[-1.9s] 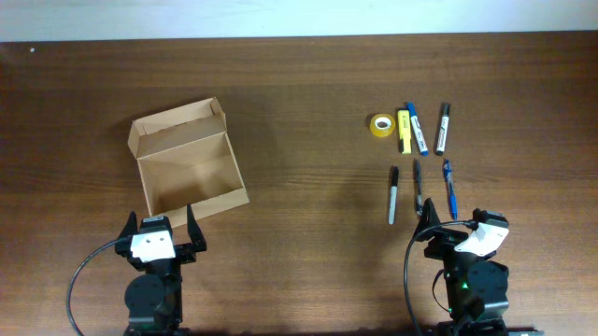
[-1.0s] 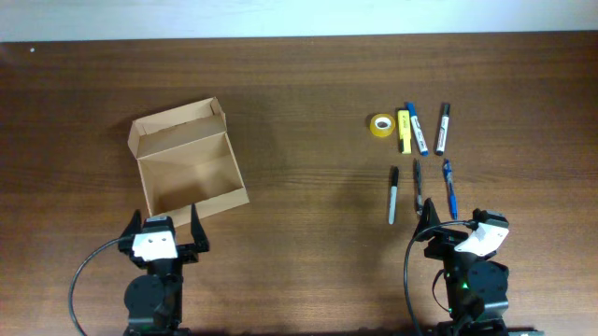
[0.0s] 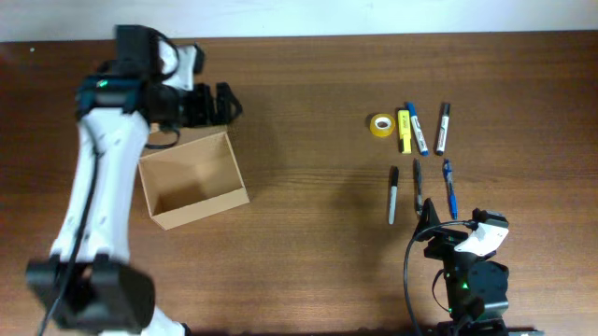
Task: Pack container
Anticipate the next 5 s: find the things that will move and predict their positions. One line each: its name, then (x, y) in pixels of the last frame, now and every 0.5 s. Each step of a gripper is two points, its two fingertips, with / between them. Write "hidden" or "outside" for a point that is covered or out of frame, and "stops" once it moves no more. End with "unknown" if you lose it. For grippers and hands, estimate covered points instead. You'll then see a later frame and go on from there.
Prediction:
open cardboard box: (188, 163) (180, 165) (177, 165) (177, 165) (177, 165) (192, 173) (252, 119) (266, 133) (269, 139) stops
robot's left gripper: (200, 120)/(241, 112) (235, 154)/(263, 142) (232, 140)/(265, 129) (210, 138)/(247, 131) (206, 158)/(243, 147) (238, 168)/(239, 168) (301, 125)/(302, 125) (313, 141)/(313, 141) (303, 141)/(328, 139) (279, 88)/(311, 85) (140, 74)/(178, 59)

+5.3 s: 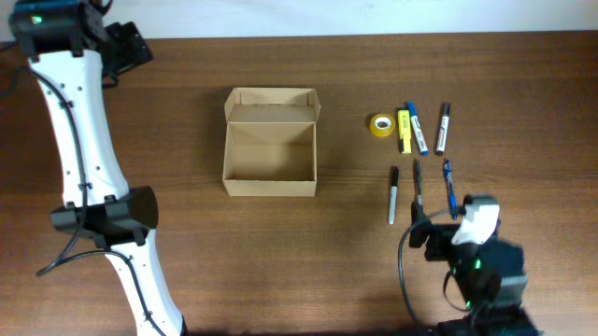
yellow tape roll: (382, 125) (382, 125) (382, 125) (382, 125) (382, 126) (383, 129) (384, 132) (385, 132) (382, 95) hidden hidden
robot's left gripper: (88, 84)/(136, 60) (96, 102)/(140, 79) stops
robot's right gripper: (416, 205)/(464, 203) (400, 117)/(449, 115) (357, 105)/(399, 102) (355, 119)/(386, 117) (357, 125)/(379, 124) (366, 128)/(374, 128) (373, 132)/(381, 132) (379, 135)/(380, 135) (381, 117)/(381, 117) (303, 98)/(303, 97) (270, 137)/(271, 137)

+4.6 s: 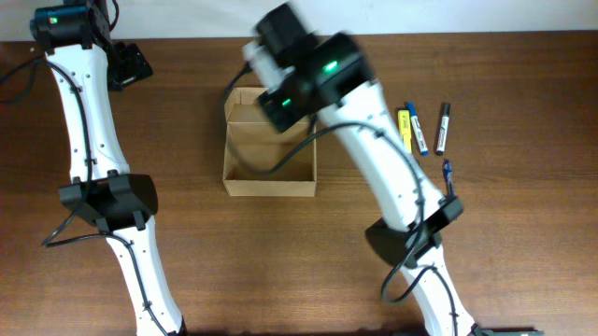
yellow highlighter: (404, 131) (404, 131) (404, 131) (404, 131) (404, 131) (404, 131) (404, 131) (404, 131) (399, 127) (376, 111) (297, 100)
robot's right gripper: (279, 111)/(279, 111) (274, 148)/(274, 147) (276, 173)/(287, 162) (299, 85)/(320, 74) (417, 94)/(429, 94) (397, 139)/(410, 139) (393, 141)/(412, 141) (393, 138)/(412, 139) (402, 141)/(404, 141) (383, 114)/(385, 114) (290, 121)/(291, 119)

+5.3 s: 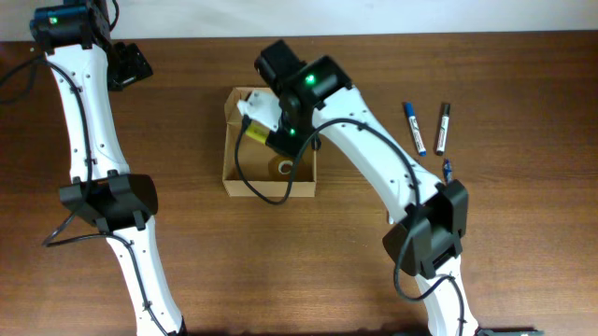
yellow highlighter: (265, 137) (273, 162) (264, 162) stops
white marker with blue cap: (415, 129) (415, 129) (415, 129) (414, 129) (411, 130) (408, 131) (367, 134) (294, 140) (274, 159) (266, 163) (263, 164)
robot's right gripper: (283, 148)/(284, 146) (286, 173)/(291, 164) (283, 124)/(299, 108) (402, 78)/(428, 74) (405, 126)/(426, 126) (414, 142)/(414, 142) (393, 89)/(393, 89) (284, 133)/(284, 132) (291, 165)/(291, 165) (281, 148)/(289, 134) (397, 48)/(422, 42)

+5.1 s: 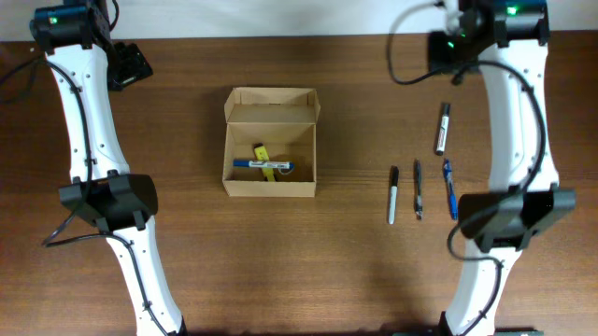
white marker with black cap: (443, 129) (443, 129) (442, 129) (434, 111) (376, 57) (267, 126) (271, 156) hidden (272, 159) stops
robot's right gripper: (429, 65)/(453, 64) (435, 129)/(455, 135) (434, 145)/(441, 147) (433, 143)/(433, 143) (358, 71)/(359, 71) (293, 142)/(293, 142) (294, 169)/(296, 161) (292, 150)/(300, 132) (393, 84)/(428, 62) (388, 186)/(413, 188) (389, 191)/(398, 192)

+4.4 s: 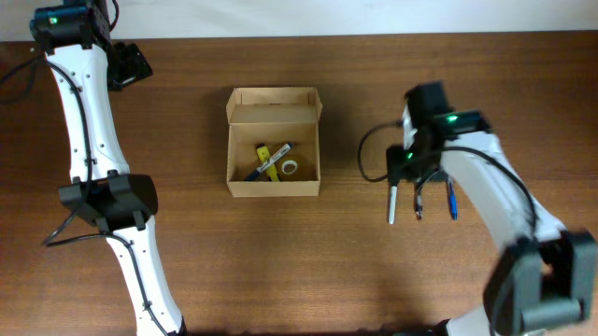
slim grey marker with black cap: (393, 195) (393, 195) (377, 178) (335, 134) (290, 145) (283, 170) (283, 178) stops
robot's right gripper: (391, 177)/(417, 177) (388, 190)/(401, 192) (391, 184)/(392, 184) (345, 113)/(346, 112) (277, 145)/(277, 144) (280, 169)/(280, 169) (278, 157)/(287, 132) (417, 57)/(452, 43) (414, 152)/(435, 151) (407, 181)/(426, 181) (417, 184)/(417, 184)

